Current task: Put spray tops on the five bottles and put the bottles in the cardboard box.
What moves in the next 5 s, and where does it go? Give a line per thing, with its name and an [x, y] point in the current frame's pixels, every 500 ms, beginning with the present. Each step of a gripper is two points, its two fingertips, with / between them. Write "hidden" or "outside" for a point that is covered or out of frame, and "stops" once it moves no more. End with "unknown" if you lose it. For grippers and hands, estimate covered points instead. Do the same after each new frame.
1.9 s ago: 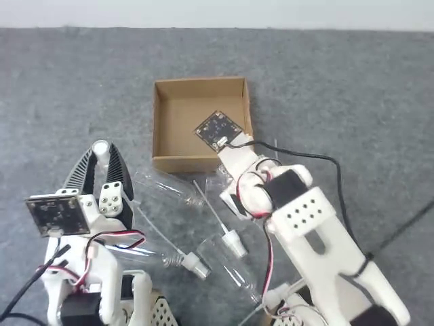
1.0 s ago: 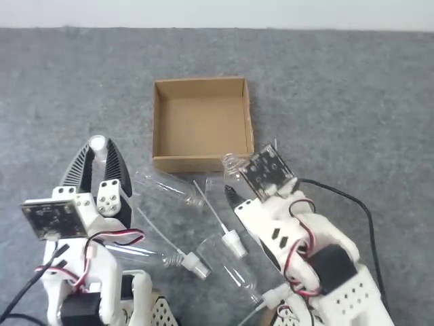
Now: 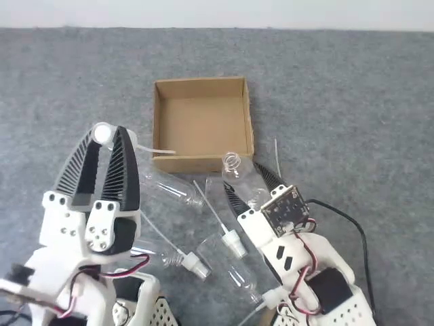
white spray top with tube: [120, 139] [129, 142] [138, 145] [144, 148] [141, 150] [145, 149] [162, 151] [187, 156] [193, 156] [199, 157] [205, 160]
clear plastic bottle: [245, 181] [236, 180] [228, 179] [221, 179] [221, 180] [220, 180] [221, 180] [221, 180] [222, 179] [224, 178] [226, 177]
left gripper: [93, 129]/[120, 126] [101, 130]/[128, 129] [110, 132]/[136, 132] [116, 134]/[141, 134] [112, 137]/[139, 137] [117, 136]/[144, 136] [140, 136]/[165, 138] [173, 139]/[195, 144] [180, 140]/[201, 146] [186, 141]/[206, 146] [193, 143]/[212, 149]
right gripper: [223, 181]/[254, 162] [215, 183]/[244, 162] [207, 186]/[235, 162] [201, 188]/[227, 162] [200, 189]/[226, 163] [200, 189]/[225, 163] [200, 189]/[225, 163] [200, 190]/[224, 163] [200, 189]/[225, 162] [202, 186]/[227, 159] [203, 185]/[229, 158]

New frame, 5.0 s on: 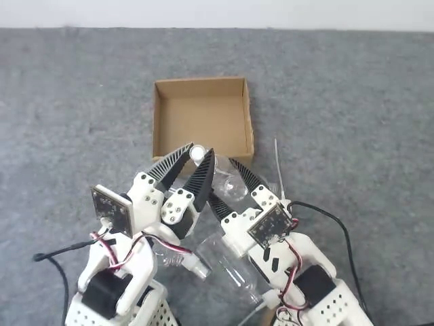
white spray top with tube: [205, 160] [205, 160] [205, 160] [213, 156] [216, 153] [221, 158] [225, 163] [229, 169] [230, 175] [238, 175] [245, 171]
clear plastic bottle: [226, 177] [226, 177] [226, 177] [230, 174] [230, 173] [226, 174] [221, 174] [218, 173] [220, 171] [230, 166] [237, 161]
left gripper: [193, 143]/[212, 149] [189, 147]/[219, 157] [180, 143]/[211, 152] [132, 132]/[163, 132] [137, 123]/[167, 123] [165, 129]/[195, 134] [185, 135]/[215, 144] [191, 138]/[221, 149] [189, 140]/[218, 150] [176, 136]/[205, 143] [141, 134]/[170, 135]
right gripper: [203, 185]/[229, 158] [203, 185]/[229, 158] [203, 185]/[229, 158] [208, 177]/[237, 154] [209, 174]/[238, 153] [206, 180]/[236, 155] [204, 184]/[235, 156] [204, 185]/[235, 158] [206, 184]/[236, 158] [214, 174]/[244, 154] [221, 170]/[252, 150]

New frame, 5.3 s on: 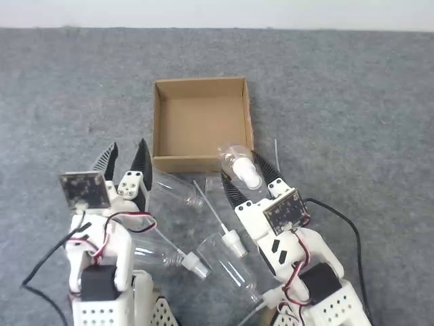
white spray top with tube: [245, 171] [245, 171] [247, 170] [257, 166] [256, 155] [239, 132] [221, 108] [200, 85] [189, 77] [183, 76] [177, 76]
clear plastic bottle: [237, 161] [237, 161] [237, 158] [241, 143] [239, 130] [229, 118] [217, 105] [201, 90] [191, 88] [187, 91] [183, 93]
left gripper: [115, 142]/[143, 139] [118, 147]/[145, 143] [119, 147]/[146, 144] [119, 147]/[146, 144] [116, 148]/[142, 144] [108, 149]/[134, 143] [100, 150]/[125, 143] [94, 150]/[121, 143] stops
right gripper: [221, 170]/[252, 150] [221, 170]/[252, 150] [222, 168]/[255, 148] [226, 160]/[262, 138] [224, 149]/[262, 126] [212, 133]/[248, 111] [200, 116]/[233, 96] [186, 99]/[217, 81] [178, 97]/[207, 81] [175, 99]/[202, 84] [172, 101]/[197, 87]

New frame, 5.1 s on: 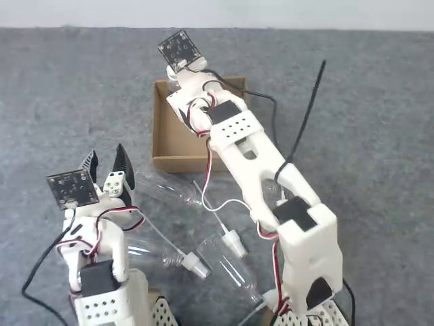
white spray top with tube: [176, 76] [176, 76] [170, 72] [164, 73] [158, 75] [157, 75] [161, 77] stops
clear plastic bottle: [182, 94] [181, 95] [176, 92] [171, 94] [166, 95] stops
left gripper: [94, 149]/[120, 143] [92, 148]/[119, 141] [92, 148]/[119, 141] [92, 148]/[119, 141] [92, 148]/[119, 141] [92, 148]/[119, 141] [92, 148]/[119, 141] [92, 148]/[119, 141] [92, 148]/[119, 141] [83, 149]/[109, 141] [76, 160]/[101, 151]
right gripper: [172, 102]/[196, 88] [170, 102]/[195, 89] [167, 100]/[191, 87] [162, 102]/[186, 88] [157, 104]/[181, 89] [156, 104]/[180, 90] [159, 111]/[183, 96] [158, 117]/[189, 97] [161, 118]/[193, 99] [171, 120]/[205, 102] [186, 128]/[221, 110]

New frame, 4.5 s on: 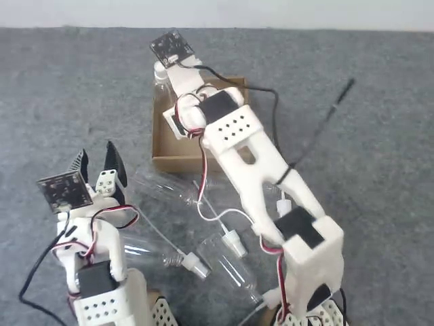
clear plastic bottle: [229, 267] [229, 267] [229, 267] [229, 267] [229, 267] [229, 267] [229, 267] [240, 254] [260, 234] [274, 223] [299, 198]
white spray top with tube: [226, 230] [226, 230] [226, 230] [226, 230] [226, 230] [226, 230] [226, 230] hidden [233, 225] stops
left gripper: [83, 149]/[109, 141] [76, 160]/[101, 151] stops
right gripper: [171, 120]/[205, 102] [186, 128]/[221, 110] [195, 163]/[229, 143] [204, 199]/[237, 175] [205, 225]/[236, 200] [206, 252]/[235, 225] [208, 268]/[233, 243] [221, 248]/[249, 232] [244, 221]/[273, 214] [261, 203]/[291, 203] [296, 173]/[321, 189]

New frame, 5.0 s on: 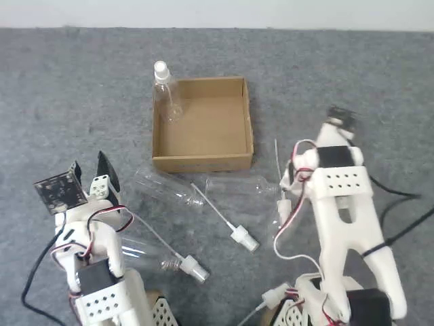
clear plastic bottle: [299, 198] [324, 177] [338, 179] [342, 188] [345, 197] [343, 203] stops
left gripper: [76, 160]/[101, 151] [76, 160]/[101, 151] [76, 160]/[101, 151] [73, 161]/[97, 152] [69, 163]/[93, 152] stops
right gripper: [296, 173]/[321, 189] [332, 153]/[348, 178] [349, 161]/[355, 190] [355, 172]/[357, 202] [361, 182]/[358, 214] [362, 184]/[357, 225] [368, 187]/[363, 231] [389, 189]/[382, 235] [408, 175]/[400, 221] [408, 156]/[402, 203] [406, 144]/[401, 192]

